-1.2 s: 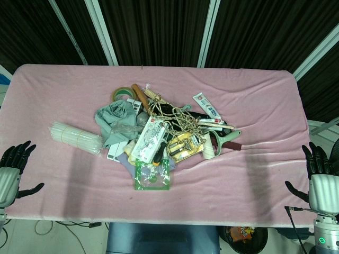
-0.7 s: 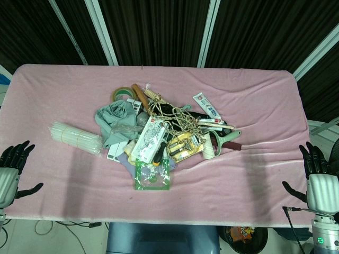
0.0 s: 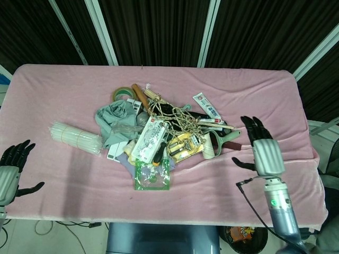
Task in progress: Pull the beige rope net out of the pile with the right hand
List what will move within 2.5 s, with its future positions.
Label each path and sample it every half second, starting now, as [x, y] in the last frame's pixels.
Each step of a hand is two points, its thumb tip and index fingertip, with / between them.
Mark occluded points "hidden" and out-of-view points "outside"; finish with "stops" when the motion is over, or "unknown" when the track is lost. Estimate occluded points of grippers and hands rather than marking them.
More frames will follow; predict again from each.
beige rope net: [177, 118] [177, 118] [176, 119] [177, 119] [197, 116] [233, 136]
right hand: [233, 158]/[242, 117] [195, 144]/[194, 109] [182, 136]/[179, 109] [182, 130]/[181, 115] [200, 117]/[202, 108] [237, 133]/[243, 126]

